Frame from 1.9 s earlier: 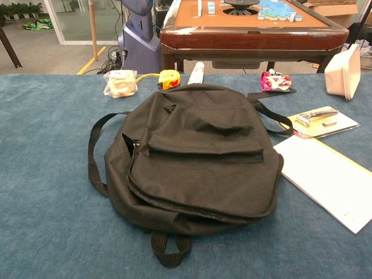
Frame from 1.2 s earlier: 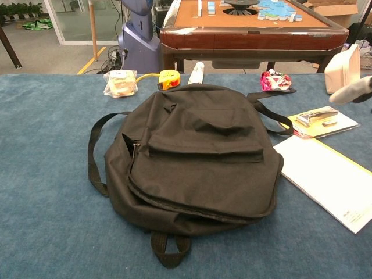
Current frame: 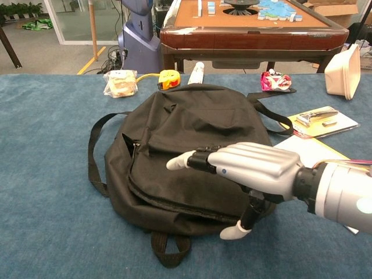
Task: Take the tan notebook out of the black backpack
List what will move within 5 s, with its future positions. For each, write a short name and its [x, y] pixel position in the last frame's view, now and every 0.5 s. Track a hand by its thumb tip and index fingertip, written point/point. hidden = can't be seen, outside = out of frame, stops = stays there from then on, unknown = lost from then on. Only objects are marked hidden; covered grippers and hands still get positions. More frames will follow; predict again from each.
black backpack: [192, 162] [192, 162] [192, 162] [192, 162] [192, 159] [191, 152] [191, 147] stops
left robot hand: outside outside outside outside outside [13, 110]/[34, 102] [78, 147]/[96, 135] [123, 178]/[158, 156] [142, 184]/[183, 161] [157, 192]/[201, 169] [165, 193]/[214, 158]
right robot hand: [222, 235]/[168, 167] [212, 210]/[169, 142] [214, 175]/[180, 115] [207, 151]/[194, 128] [206, 111]/[201, 97] [202, 85]/[199, 73] [198, 73]/[196, 61] [196, 71]/[195, 59] [196, 73]/[195, 61] [196, 76]/[194, 64] [200, 77]/[198, 65]

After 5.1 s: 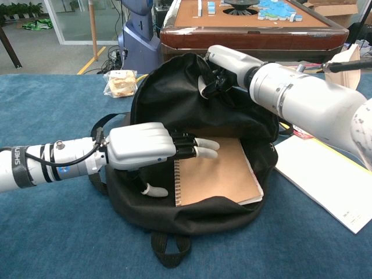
black backpack: [191, 148] [192, 149] [193, 149] [196, 149] [198, 149] [197, 149] [196, 149] [195, 150] [195, 158] stops
tan spiral notebook: [215, 169] [216, 169] [219, 170] [224, 169] [228, 164] [226, 162] [208, 161] [193, 139] [138, 93] [102, 67] [109, 60]
left robot hand: [166, 193]/[216, 155] [171, 196]/[220, 159] [178, 201]/[227, 162] [189, 202]/[228, 169] [194, 185]/[224, 169] [194, 173]/[210, 171] [179, 145]/[191, 139] [164, 104]/[177, 90] [108, 30]/[124, 26] [76, 0]/[96, 0] [96, 1]/[105, 0]
right robot hand: [201, 77]/[199, 65] [201, 78]/[200, 65] [202, 78]/[201, 66] [203, 76]/[202, 64] [205, 77]/[203, 65] [205, 77]/[203, 65] [205, 79]/[204, 67] [207, 81]/[206, 70] [209, 118]/[192, 81] [224, 134]/[189, 82] [274, 112]/[237, 47]

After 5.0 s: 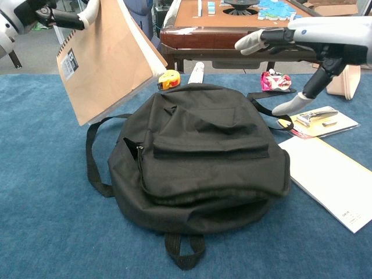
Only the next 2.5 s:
tan spiral notebook: [109, 60] [114, 75] [115, 120] [126, 151] [130, 155] [130, 155]
left robot hand: [96, 1]/[105, 0] [115, 30]/[123, 17] [131, 57]/[146, 20] [119, 53]/[135, 15] [42, 63]/[55, 19] outside
right robot hand: [274, 112]/[237, 47] [296, 89]/[266, 22] [303, 83]/[276, 16] [313, 83]/[286, 15] [353, 91]/[323, 26] outside

